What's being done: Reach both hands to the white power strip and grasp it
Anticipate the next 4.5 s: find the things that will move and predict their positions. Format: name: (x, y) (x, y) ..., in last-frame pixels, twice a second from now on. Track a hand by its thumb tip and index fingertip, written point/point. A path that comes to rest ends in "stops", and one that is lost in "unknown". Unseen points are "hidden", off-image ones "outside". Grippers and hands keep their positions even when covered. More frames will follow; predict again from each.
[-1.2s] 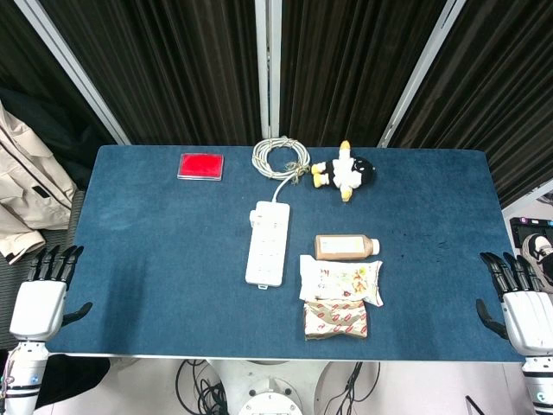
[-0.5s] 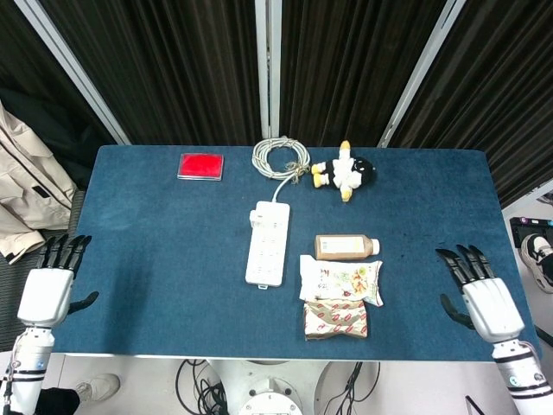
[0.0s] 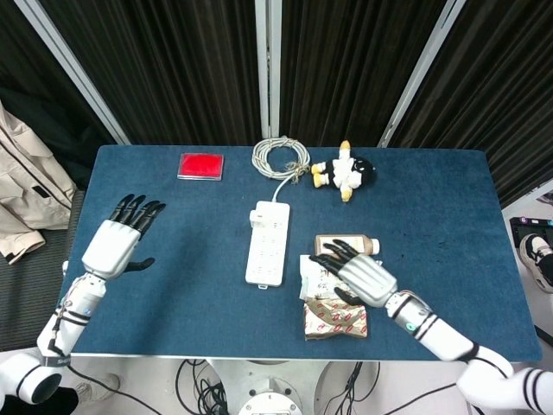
white plug adapter: (259, 220) (259, 220) (259, 220) (259, 220) (259, 220) (259, 220) (257, 219) (255, 218) (253, 216) (234, 209)
left robot hand: (154, 259)/(164, 204) (213, 244)/(236, 199) (244, 241)/(269, 204) (256, 239)/(280, 208) (262, 233)/(275, 215) (263, 230)/(271, 218) (262, 229)/(269, 220) (261, 227)/(267, 219) (262, 225)/(267, 215) (239, 217)/(244, 207)
right robot hand: (335, 290)/(309, 257) (293, 289)/(265, 262) (286, 288)/(261, 265) (285, 286)/(260, 265) (283, 285)/(259, 265) (282, 285)/(259, 265) (281, 285)/(259, 266) (281, 284)/(259, 267) (282, 285)/(259, 268) (288, 283)/(263, 261)

